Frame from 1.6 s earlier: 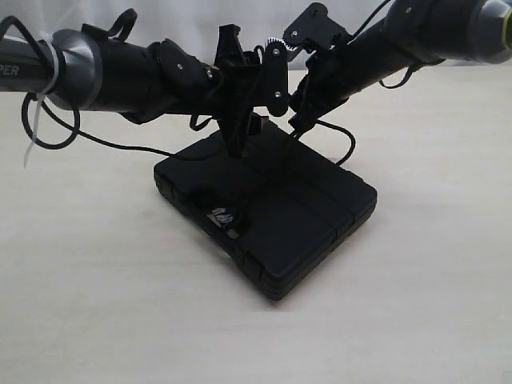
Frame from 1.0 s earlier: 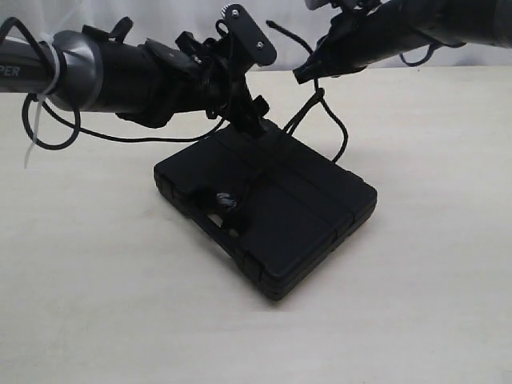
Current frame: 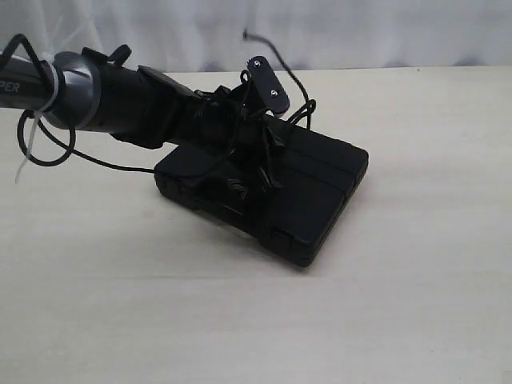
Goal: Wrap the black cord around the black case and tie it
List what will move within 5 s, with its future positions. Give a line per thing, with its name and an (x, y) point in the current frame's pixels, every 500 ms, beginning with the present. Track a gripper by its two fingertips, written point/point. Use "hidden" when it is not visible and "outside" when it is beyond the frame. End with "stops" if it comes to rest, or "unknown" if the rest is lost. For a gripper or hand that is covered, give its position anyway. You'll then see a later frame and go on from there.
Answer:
black plastic case: (264, 180) (264, 180) (264, 180) (264, 179) (263, 170) (272, 146) (278, 132) (284, 118) (294, 137) (294, 156) (288, 169)
black cord: (282, 133) (279, 134) (278, 135) (278, 134) (281, 125) (291, 113) (298, 106) (301, 98) (311, 113) (313, 128) (309, 138)
robot's left gripper: (284, 149)/(284, 149) (270, 149)/(270, 149) (203, 106)/(203, 106) (200, 106)/(200, 106) (227, 136)/(227, 136) (249, 142)/(249, 142) (261, 150)/(261, 150) stops
robot's right gripper: outside (333, 16)/(356, 15) (289, 68)/(310, 67) (280, 99)/(288, 98) (291, 63)/(293, 63) (297, 20)/(300, 20) outside outside outside (310, 78)/(313, 78) (341, 99)/(360, 96)

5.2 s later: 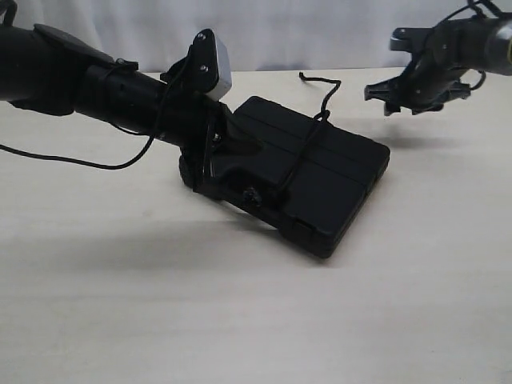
robot's left gripper: (259, 149)/(259, 149) (238, 115)/(238, 115) (154, 34)/(154, 34) outside outside outside outside outside outside outside outside
robot's right gripper: (382, 108)/(409, 108) (421, 104)/(430, 104) (444, 3)/(447, 4) outside outside outside outside stops

